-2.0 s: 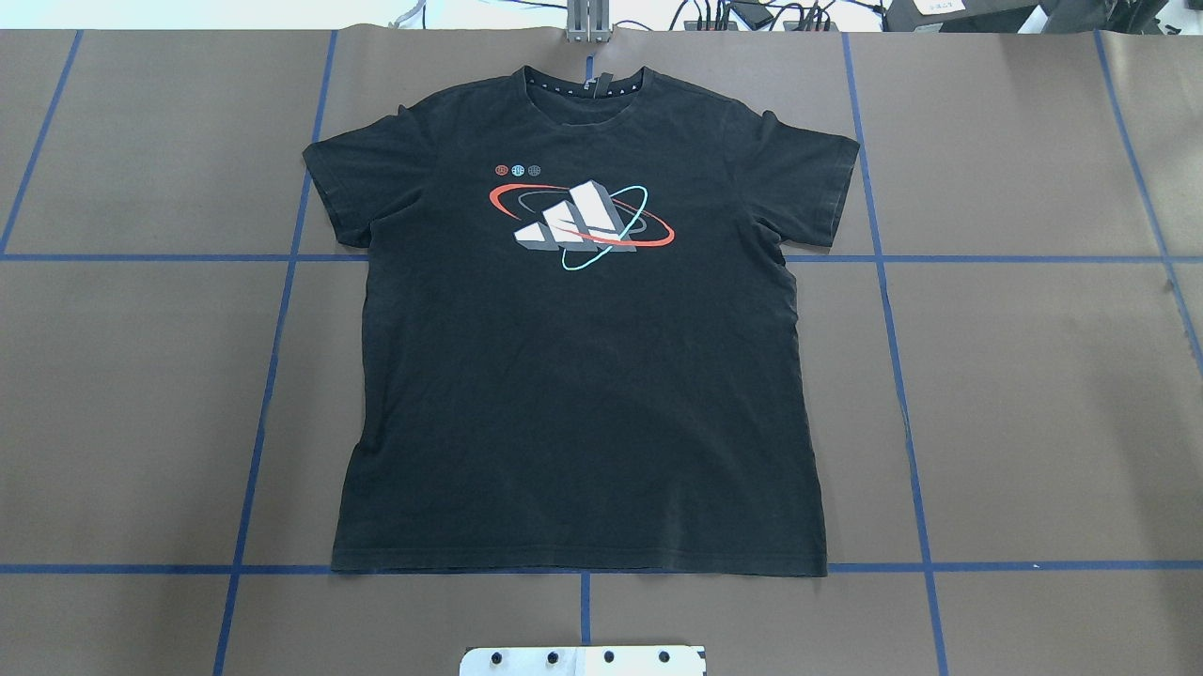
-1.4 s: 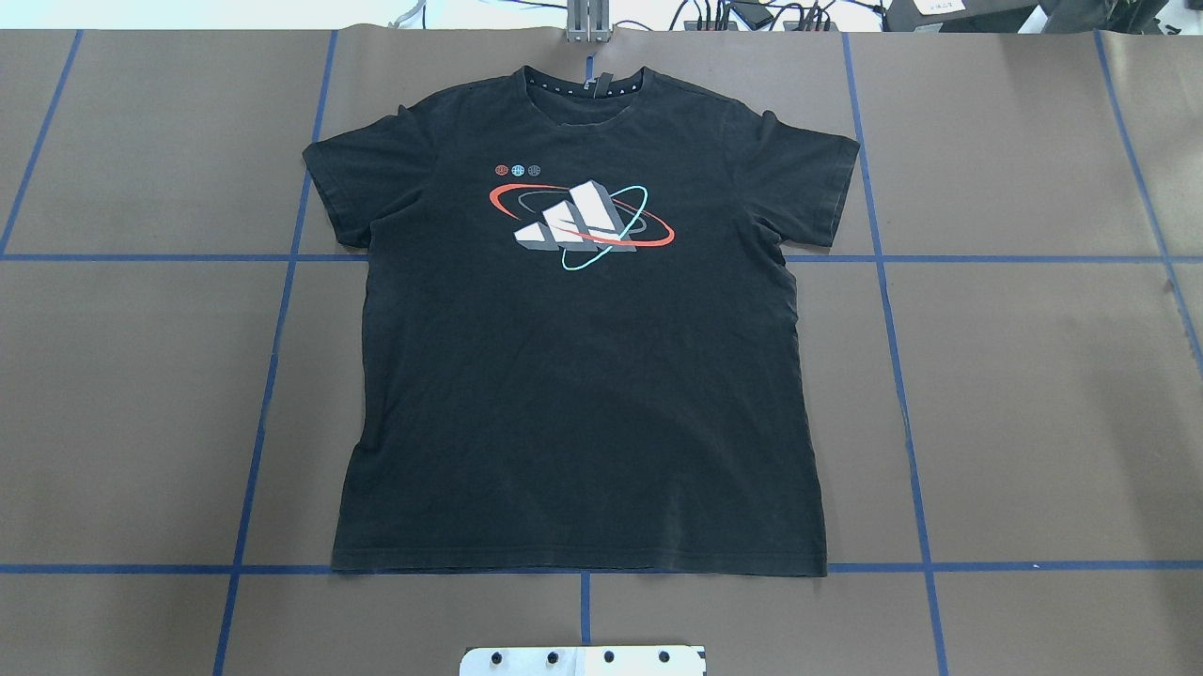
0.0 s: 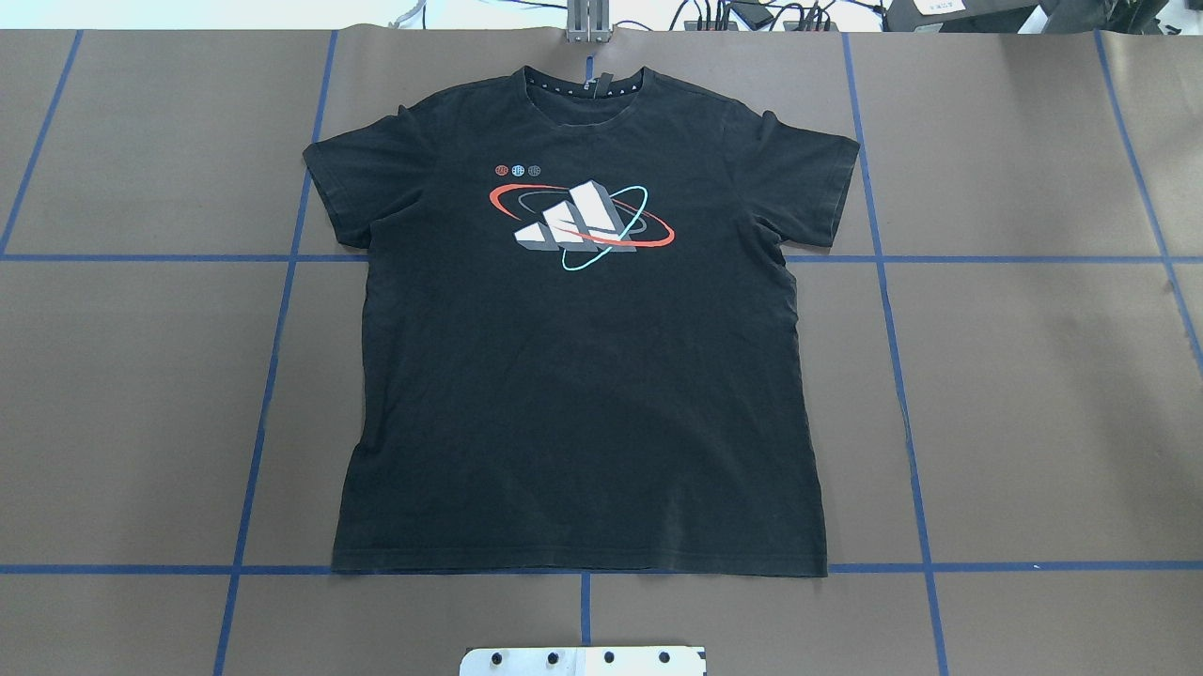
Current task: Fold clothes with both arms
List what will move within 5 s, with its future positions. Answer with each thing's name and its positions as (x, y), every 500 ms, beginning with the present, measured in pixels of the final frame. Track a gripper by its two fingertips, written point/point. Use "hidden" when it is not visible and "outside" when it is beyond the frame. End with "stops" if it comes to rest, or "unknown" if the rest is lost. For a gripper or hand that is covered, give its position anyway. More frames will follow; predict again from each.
robot's left gripper: outside outside outside stops
robot's right gripper: outside (1118, 131)/(1179, 104) (921, 113)/(981, 102) (855, 125)/(910, 118) (830, 147)/(880, 137) (838, 149)/(876, 140) (842, 147)/(862, 142) (843, 133)/(843, 133) (804, 107)/(805, 107) (705, 107)/(705, 107) (648, 127)/(648, 127)

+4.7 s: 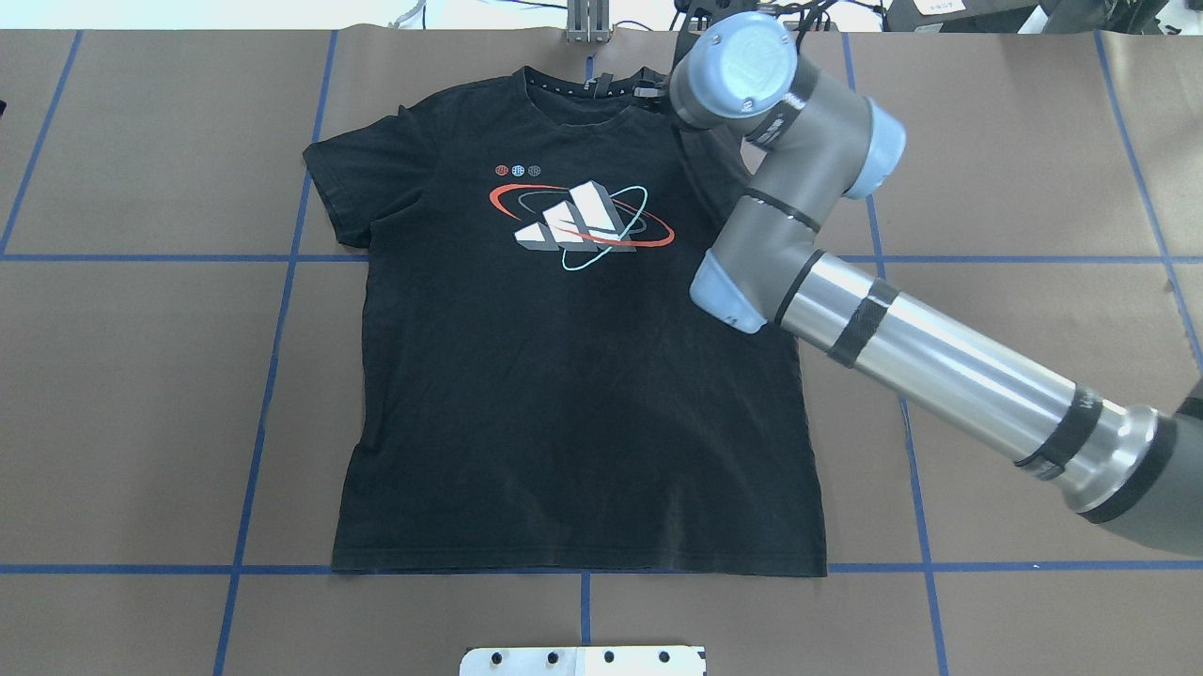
robot's left gripper: outside outside outside/(2, 108) outside/(44, 94) (151, 73)/(215, 96) (249, 105)/(309, 118) (278, 133)/(334, 138) (292, 140)/(334, 143) (312, 148)/(338, 150) (324, 147)/(325, 147) (337, 132)/(337, 132)
robot's right gripper: (675, 112)/(675, 112) (643, 131)/(643, 131) (632, 125)/(655, 130) (671, 111)/(737, 116) (820, 129)/(890, 123) (959, 156)/(1027, 141) (993, 162)/(1061, 145) stops

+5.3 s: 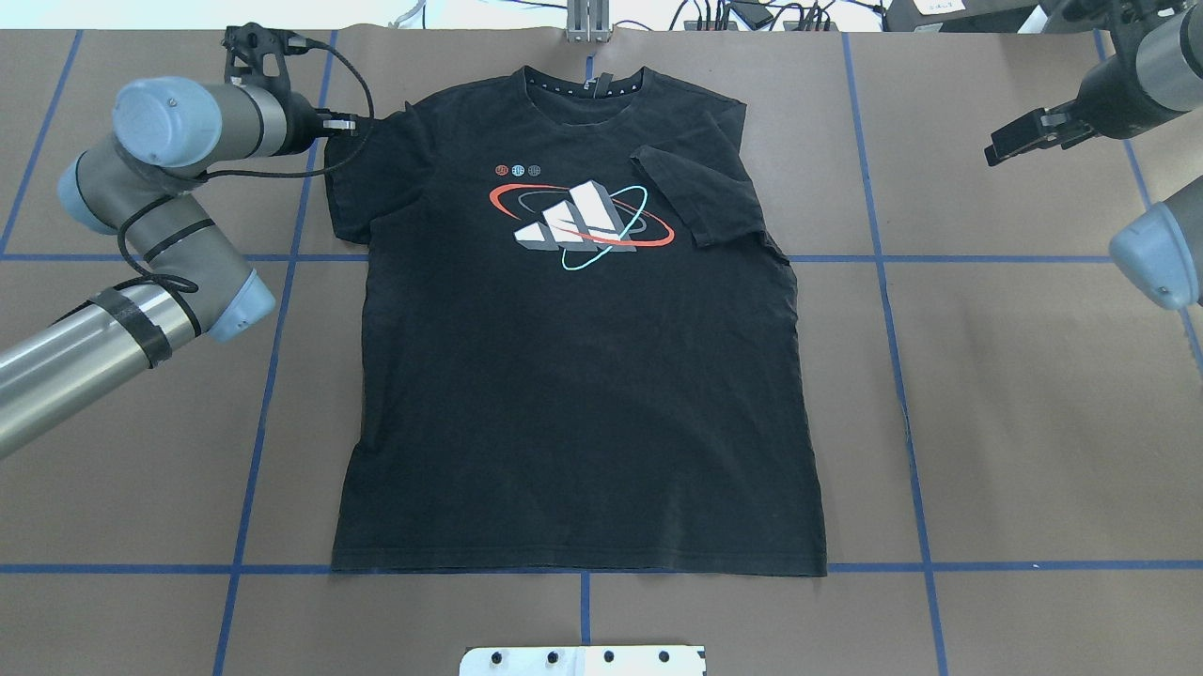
robot's left gripper: (349, 122)/(350, 122) (415, 130)/(416, 130) (488, 152)/(489, 152) (494, 148)/(495, 148) (478, 143)/(518, 144) (421, 170)/(487, 178) (372, 233)/(438, 245) (336, 358)/(402, 371) (321, 478)/(388, 490) (307, 528)/(375, 539) (312, 543)/(372, 551)
robot's right gripper: (991, 158)/(1059, 142) (991, 159)/(1059, 142) (990, 158)/(1058, 142) (989, 158)/(1058, 142) (984, 155)/(1053, 140) (946, 167)/(1017, 163) (903, 259)/(978, 258) (864, 371)/(943, 374) (846, 460)/(926, 460) (835, 478)/(916, 478) (835, 479)/(916, 479)

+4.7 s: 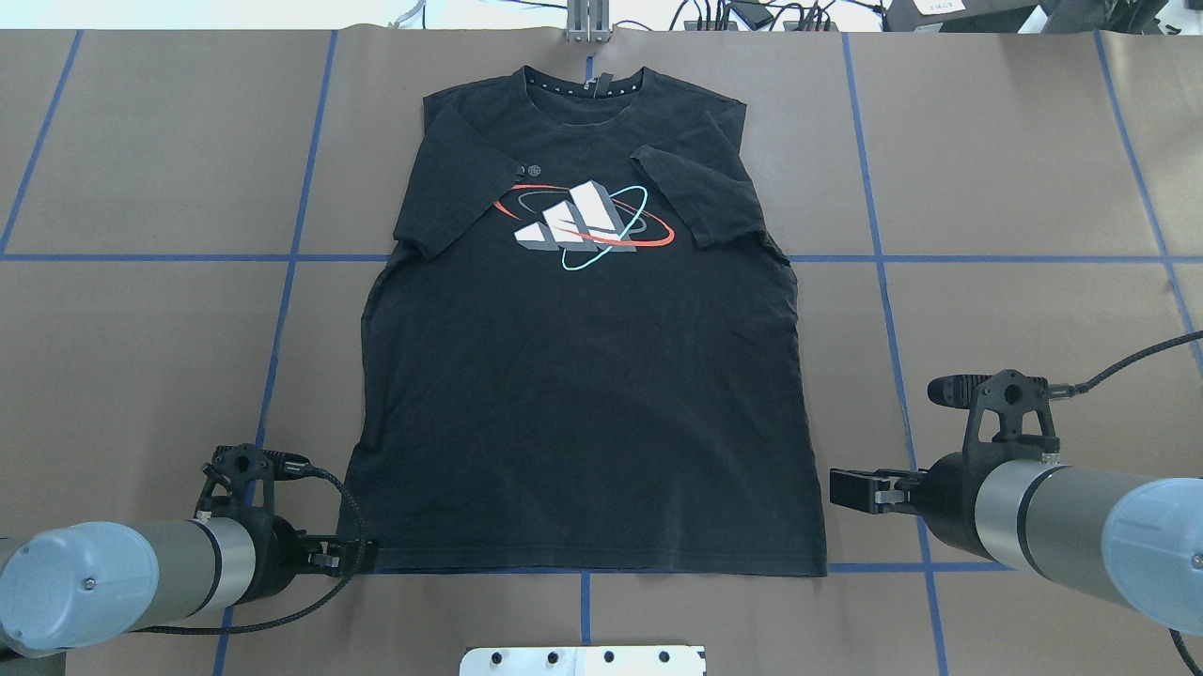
robot's left gripper: (308, 537)/(375, 547) (316, 545)/(370, 552) (330, 548)/(364, 553) (334, 551)/(362, 555) (347, 552)/(347, 552) (349, 552)/(349, 552) (352, 551)/(353, 551) (352, 543)/(352, 543) stops
robot's right gripper: (835, 479)/(916, 479) (835, 479)/(916, 479) (834, 478)/(915, 478) (834, 478)/(915, 478) (834, 478)/(915, 478) (835, 479)/(916, 479) (828, 496)/(907, 498) (806, 545)/(882, 550) (788, 561)/(850, 565) (794, 565)/(842, 568) (803, 565)/(831, 566)

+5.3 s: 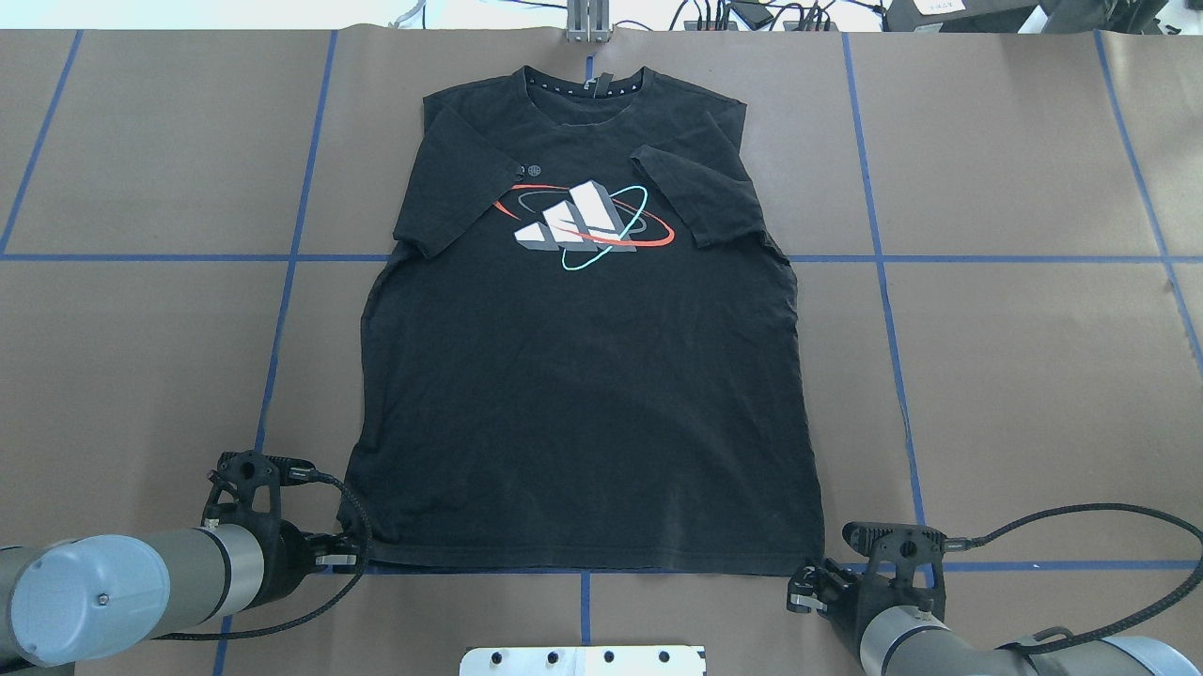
black printed T-shirt: (583, 338) (583, 338) (583, 338) (586, 354) (594, 438) (603, 443) (607, 431) (602, 380) (602, 354) (605, 344) (605, 338)
robot's left gripper: (352, 541)/(352, 541) (353, 540)/(353, 540) (354, 539)/(355, 539) (342, 546)/(342, 546) (292, 595)/(292, 595) (268, 661)/(269, 661) (361, 446)/(361, 446) (359, 273)/(359, 273) (377, 206)/(377, 207) (404, 183)/(404, 183) (420, 183)/(421, 183)
robot's right gripper: (809, 564)/(826, 565) (819, 565)/(832, 565) (820, 567)/(823, 567) (829, 561)/(831, 561) outside outside (882, 526)/(885, 526) (861, 391)/(864, 391) (832, 304)/(835, 305) (816, 246)/(818, 247) (813, 238)/(815, 239)

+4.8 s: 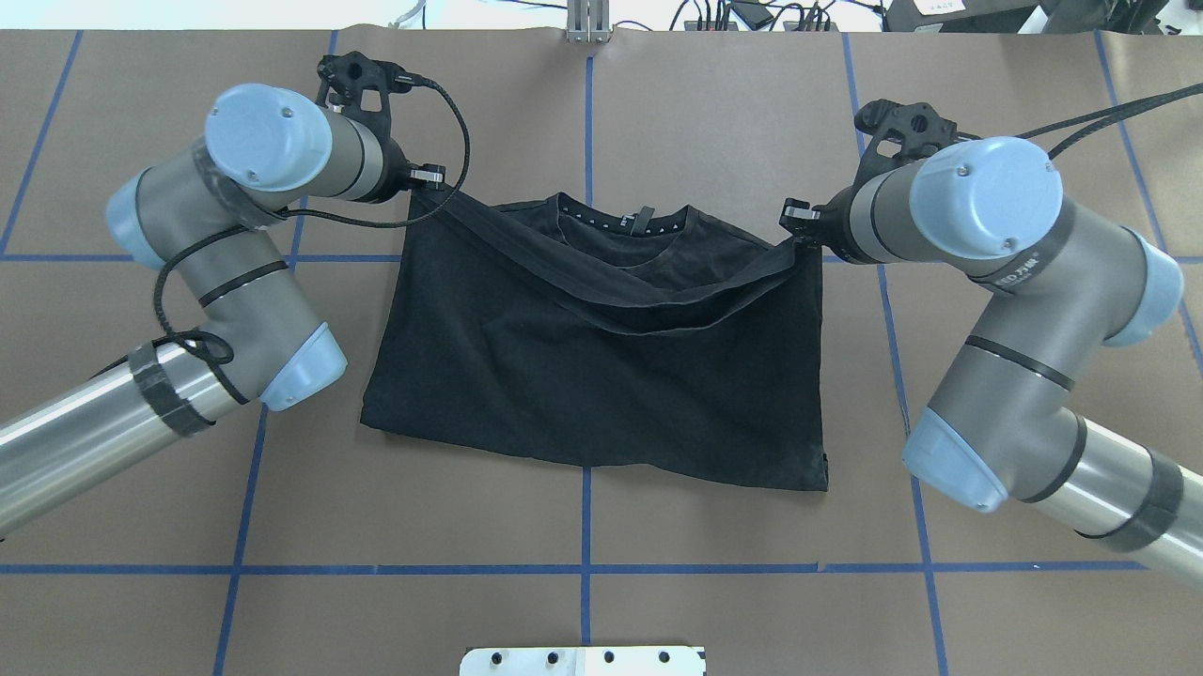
robot's left gripper: (417, 180)/(418, 180) (416, 185)/(416, 185) (414, 184)/(415, 184) (416, 175)/(416, 175) (401, 161)/(424, 168) (367, 160)/(427, 184) (328, 212)/(387, 237) (332, 325)/(387, 344) (355, 376)/(408, 390) (364, 382)/(406, 393) (385, 386)/(396, 389)
robot's right gripper: (810, 236)/(812, 237) (821, 245)/(823, 245) (831, 245)/(833, 245) (839, 245)/(841, 245) (838, 244)/(851, 246) (819, 223)/(886, 231) (810, 221)/(883, 229) stops

